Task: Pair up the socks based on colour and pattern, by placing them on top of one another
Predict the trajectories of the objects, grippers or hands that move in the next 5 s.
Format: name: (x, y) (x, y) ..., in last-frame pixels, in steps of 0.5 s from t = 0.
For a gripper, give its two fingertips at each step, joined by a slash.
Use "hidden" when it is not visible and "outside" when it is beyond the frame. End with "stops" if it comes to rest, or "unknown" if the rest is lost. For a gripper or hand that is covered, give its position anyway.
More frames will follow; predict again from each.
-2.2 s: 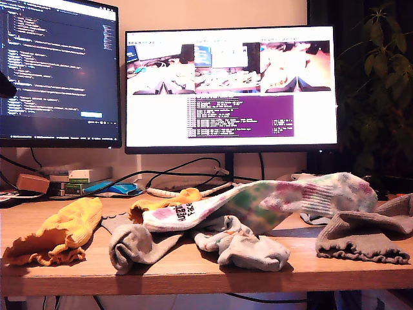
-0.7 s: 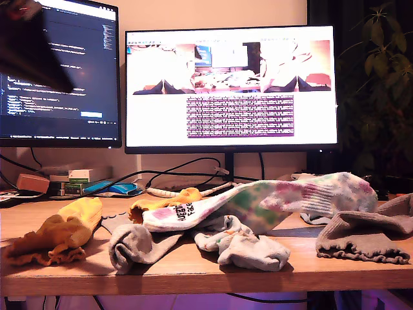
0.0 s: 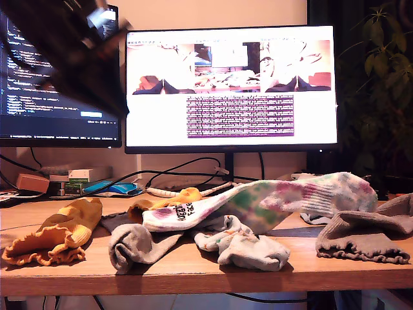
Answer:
yellow frilled sock: (164, 205) (164, 205) (164, 205) (164, 205) (162, 201) (155, 191) (141, 164) (105, 130) (70, 150) (63, 176) (57, 202)
left gripper: (125, 119)/(128, 116) (126, 167)/(150, 160) (129, 194)/(159, 187) (142, 203)/(162, 199) (154, 199)/(161, 197) (159, 178)/(165, 176) (147, 149)/(152, 147) (120, 112)/(126, 109) (86, 131)/(98, 127) (70, 165)/(92, 158) (54, 199)/(86, 189)

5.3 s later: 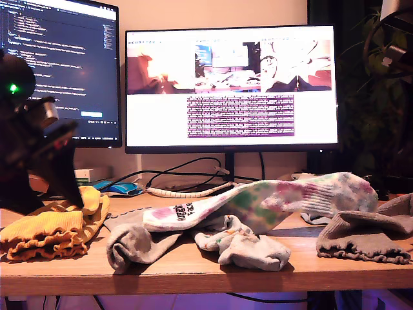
tie-dye sock: (266, 203) (266, 203) (266, 203) (266, 202) (265, 201) (250, 194) (233, 187) (227, 186) (237, 192) stops
left gripper: (44, 220)/(83, 207) (57, 163)/(77, 157) (72, 134)/(78, 130) (76, 134)/(82, 129) (76, 134)/(82, 129) (76, 134)/(82, 129) (76, 134)/(82, 129) (76, 134)/(82, 129) (76, 135)/(82, 130) (83, 132)/(88, 127) (85, 130)/(90, 126)
right gripper: outside (365, 139)/(374, 142) (294, 145)/(300, 148) (256, 163)/(260, 167) (249, 179)/(254, 181) (235, 169)/(240, 171) (221, 156)/(225, 158) (210, 154)/(219, 156) (206, 169)/(225, 170) (231, 153)/(246, 154) (258, 148)/(266, 149)

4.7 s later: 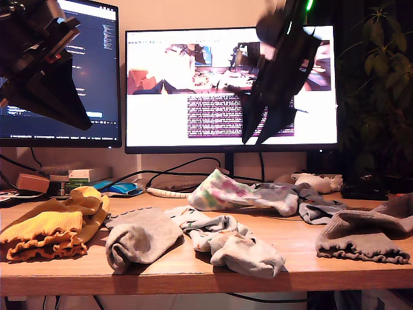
grey frilled sock: (369, 231) (369, 231) (369, 231) (369, 231) (369, 231) (363, 230) (350, 227) (336, 226) (329, 230) stops
left gripper: (86, 130)/(92, 126) (85, 130)/(90, 126) (86, 129)/(92, 124) (126, 111)/(130, 105) (158, 119)/(163, 114) (146, 129)/(150, 124) (146, 129)/(151, 125) (170, 138)/(174, 133) (194, 157)/(200, 153) (185, 162)/(191, 158) (170, 171)/(175, 167)
right gripper: (244, 143)/(256, 145) (268, 151)/(272, 152) (345, 154)/(350, 156) (394, 173)/(399, 175) (390, 197)/(408, 201) (379, 197)/(388, 200) (370, 185)/(376, 186) (345, 159)/(355, 165) (309, 142)/(326, 156) (307, 145)/(322, 156) (316, 142)/(327, 150)

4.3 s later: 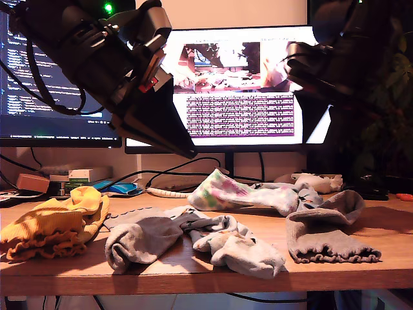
grey frilled sock: (329, 230) (329, 230) (329, 230) (329, 230) (329, 230) (329, 230) (329, 230) (329, 230) (329, 230) (325, 227) (272, 163)
grey frilled sock: (140, 238) (140, 238) (140, 238) (139, 238) (131, 234) (124, 231) (119, 229) stops
left gripper: (192, 158)/(197, 154) (176, 168)/(181, 163) (160, 177)/(165, 173) (147, 187)/(152, 183) (142, 197)/(147, 195) (137, 208)/(142, 206) (140, 203)/(145, 201) (156, 174)/(160, 172) (159, 174)/(164, 172) (166, 174)/(173, 172) (185, 165)/(203, 156)
right gripper: (303, 146)/(320, 159) (313, 143)/(325, 153) (322, 140)/(330, 146) (328, 137)/(332, 140) (322, 132)/(327, 136) (316, 128)/(321, 131) (311, 145)/(317, 152) (307, 196)/(316, 213) (310, 207)/(319, 223) (299, 205)/(304, 209) (277, 121)/(282, 124)

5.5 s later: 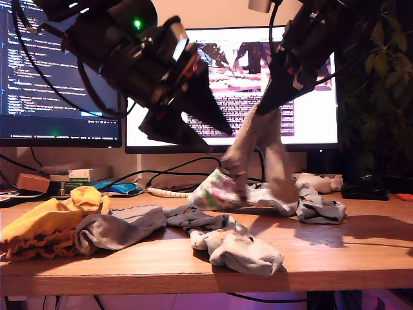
grey frilled sock: (261, 155) (263, 151) (253, 139) (245, 132) (233, 138) (181, 148) (151, 126) (143, 127) (150, 162) (145, 197) (154, 200)
left gripper: (210, 152)/(232, 134) (235, 138)/(261, 123) (219, 147)/(243, 138) (205, 152)/(226, 151) (197, 149)/(204, 148) (165, 111)/(170, 110) (139, 93)/(144, 92) (126, 80)/(130, 79) (127, 121)/(132, 119) (122, 172)/(126, 171) (134, 170)/(138, 169)
right gripper: (256, 112)/(261, 116) (256, 110)/(261, 114) (251, 98)/(256, 101) (249, 91)/(253, 94) (250, 96)/(255, 99) (253, 105)/(259, 108) (258, 106)/(264, 110) (257, 104)/(262, 107) (261, 100)/(266, 103) (259, 96)/(264, 99) (259, 96)/(264, 99)

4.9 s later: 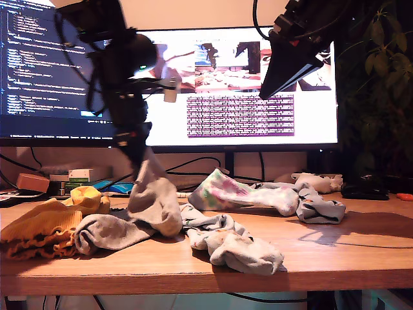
grey frilled sock: (154, 198) (151, 209) (151, 209) (151, 209) (151, 209) (151, 209) (151, 210) (159, 214) (166, 213) (125, 191) (120, 199)
light grey patterned sock: (226, 240) (226, 240) (226, 240) (226, 240) (226, 240) (226, 240) (226, 240) (232, 242) (239, 245) stops
left gripper: (137, 169)/(141, 168) (122, 176)/(127, 174) (111, 176)/(116, 174) (116, 151)/(120, 149) (114, 158)/(124, 154) (112, 186)/(136, 176) (118, 204)/(146, 194) (134, 208)/(150, 204) (139, 197)/(146, 194) (121, 161)/(129, 157) (88, 195)/(107, 186)
right gripper: (259, 96)/(265, 99) (257, 96)/(262, 99) (249, 86)/(254, 90) (278, 105)/(282, 109) (305, 106)/(308, 110) (310, 95)/(314, 100) (308, 90)/(312, 95) (307, 89)/(312, 94) (307, 88)/(312, 93) (304, 86)/(308, 90) (300, 83)/(305, 87)

